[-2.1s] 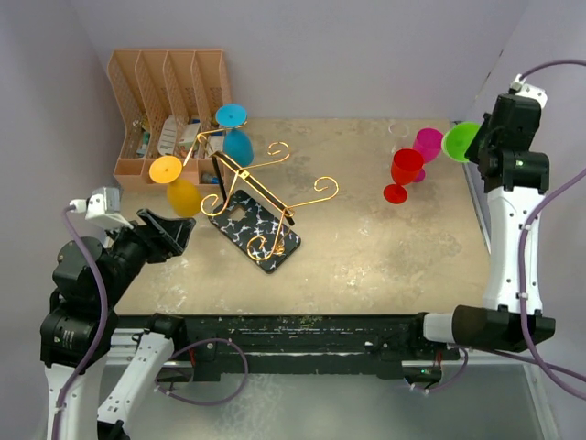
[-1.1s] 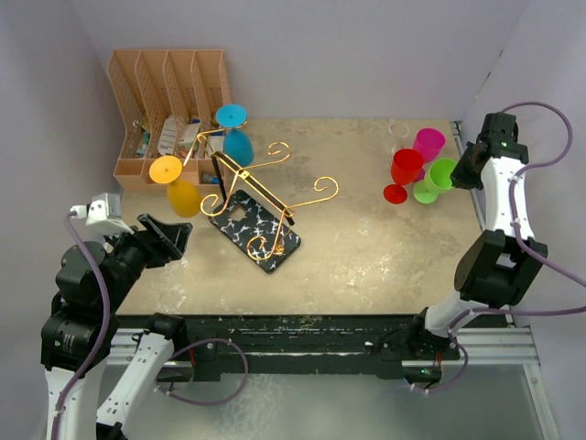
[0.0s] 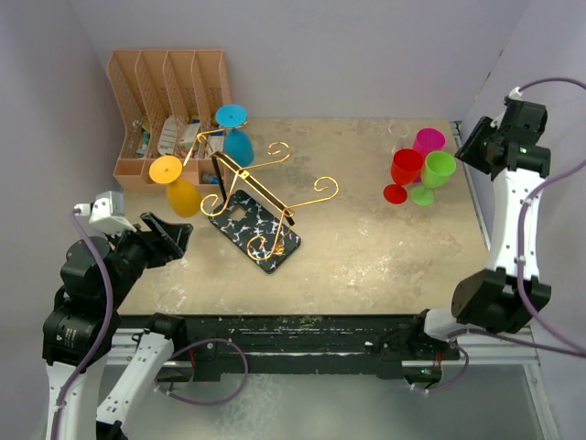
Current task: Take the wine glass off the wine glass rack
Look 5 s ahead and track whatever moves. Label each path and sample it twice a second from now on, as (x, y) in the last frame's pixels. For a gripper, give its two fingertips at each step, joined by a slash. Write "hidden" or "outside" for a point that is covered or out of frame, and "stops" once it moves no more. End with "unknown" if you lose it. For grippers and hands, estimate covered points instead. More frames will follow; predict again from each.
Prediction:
yellow wine glass: (178, 188) (178, 188) (178, 188) (178, 188) (179, 189) (180, 189) (180, 189) (181, 189) (181, 187) (182, 180) (181, 168)
robot's left gripper: (166, 230)/(190, 224) (165, 222)/(191, 212) (173, 193)/(198, 176) (122, 109)/(129, 95) (157, 170)/(162, 157) (148, 179)/(156, 163) (160, 193)/(166, 178) (163, 179)/(166, 167) (169, 173)/(169, 173) (169, 168)/(169, 168) (167, 157)/(167, 157)
robot's right gripper: (457, 153)/(469, 160) (331, 84)/(342, 84) (321, 110)/(331, 111) (335, 110)/(346, 108) (334, 117)/(345, 115) (339, 123)/(349, 120) (338, 124)/(349, 121) (338, 126)/(348, 123) stops

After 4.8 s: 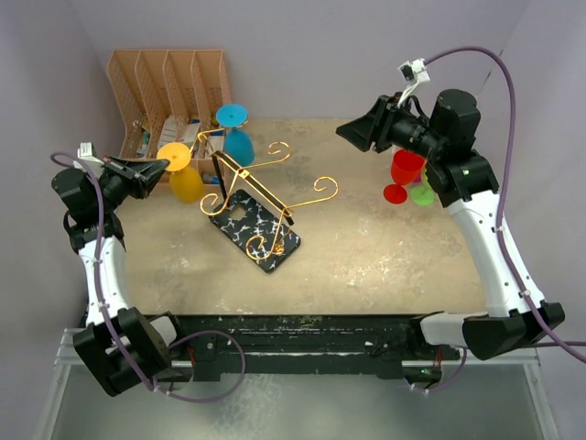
yellow wine glass: (181, 174) (181, 155) (165, 119) (204, 94) (222, 118) (230, 148) (232, 158) (239, 161) (287, 110) (375, 79) (396, 139)
robot's left gripper: (166, 161)/(166, 161) (167, 142)/(167, 142) (151, 109)/(151, 109) (176, 90)/(176, 90) (172, 148)/(172, 148) (176, 199)/(176, 199) (179, 200)/(179, 200) (177, 196)/(177, 196) (203, 179)/(176, 203) (213, 166)/(205, 177) (160, 154)/(184, 156)
robot's right gripper: (339, 128)/(349, 125) (340, 128)/(350, 124) (342, 133)/(352, 129) (342, 148)/(350, 138) (348, 181)/(342, 150) (323, 148)/(308, 116) (288, 152)/(268, 124) (271, 160)/(271, 159) (298, 150)/(297, 150) (400, 53)/(401, 53) (385, 142)/(385, 142)

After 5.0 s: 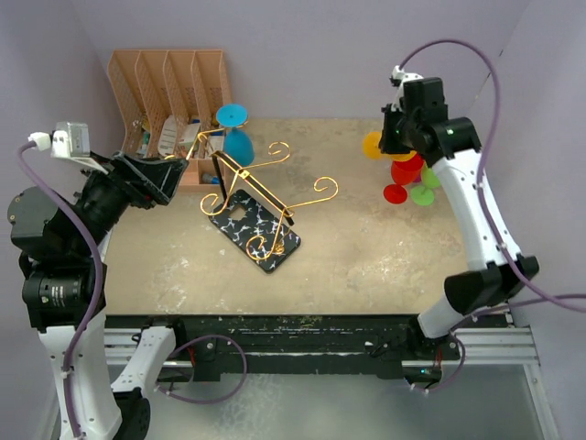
yellow wine glass: (394, 147) (376, 147) (368, 153) stops
robot's left gripper: (160, 156)/(184, 158) (162, 165)/(187, 166) (166, 167)/(190, 167) (171, 170)/(193, 169) (171, 170)/(194, 169) (173, 171)/(196, 170) (190, 135)/(208, 129) (204, 115)/(216, 107) (210, 119)/(220, 110) (216, 116)/(224, 108) (223, 112)/(224, 111)
robot's right gripper: (382, 144)/(382, 144) (365, 137)/(365, 137) (357, 153)/(357, 153) (356, 152)/(358, 152) (357, 155)/(364, 154) (369, 129)/(377, 129) (401, 122)/(411, 121) (406, 134)/(416, 134) stops

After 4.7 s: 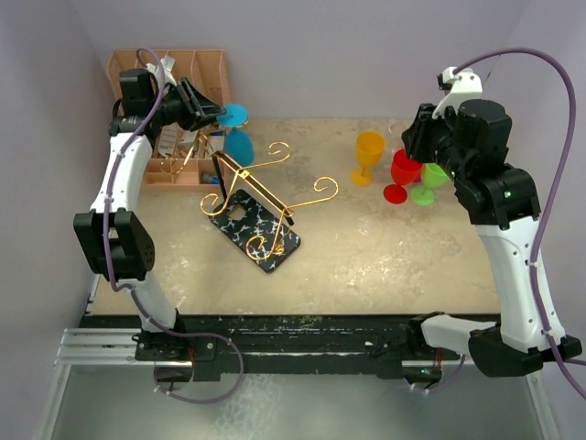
blue wine glass: (235, 137) (235, 134) (239, 132) (239, 131) (218, 123) (209, 114) (224, 118) (245, 189) stops
robot's left gripper: (219, 116)/(225, 110) (223, 112)/(224, 112) (228, 109)/(228, 109) (230, 112)/(230, 112) (200, 107)/(200, 107) (191, 98)/(191, 98) (186, 130)/(186, 130) (184, 252)/(184, 252) (184, 234)/(184, 234) stops
robot's right gripper: (406, 133)/(416, 132) (406, 133)/(416, 132) (408, 133)/(417, 133) (409, 133)/(418, 132) (409, 131)/(419, 130) (393, 142)/(401, 141) (343, 173)/(346, 162) (331, 193)/(316, 161) (324, 199)/(302, 162) (306, 188)/(283, 154) (296, 190)/(273, 164)

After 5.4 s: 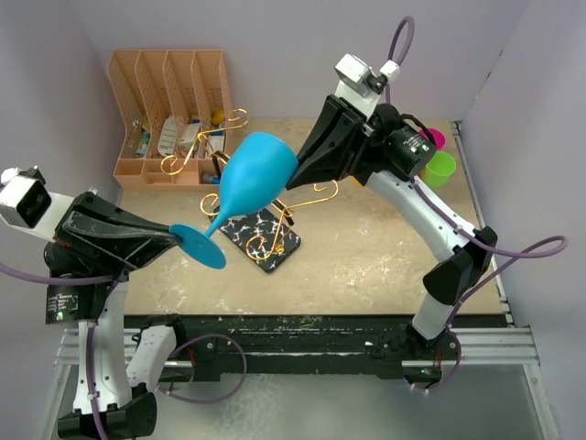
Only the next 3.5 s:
blue wine glass: (246, 188) (273, 177) (413, 79) (401, 133) (388, 180) (377, 184) (371, 184) (371, 182)
robot's left gripper: (180, 230)/(180, 230) (201, 204)/(184, 240) (199, 178)/(203, 197) (173, 172)/(195, 174) (173, 190)/(195, 191) (175, 195)/(197, 195) (172, 196)/(198, 196) (162, 207)/(193, 204)
robot's right gripper: (280, 178)/(280, 178) (313, 178)/(313, 177) (409, 91)/(409, 91) (391, 169)/(391, 169) (377, 174)/(377, 174) (366, 180)/(366, 180) (359, 178)/(371, 177) (379, 163)/(411, 162)

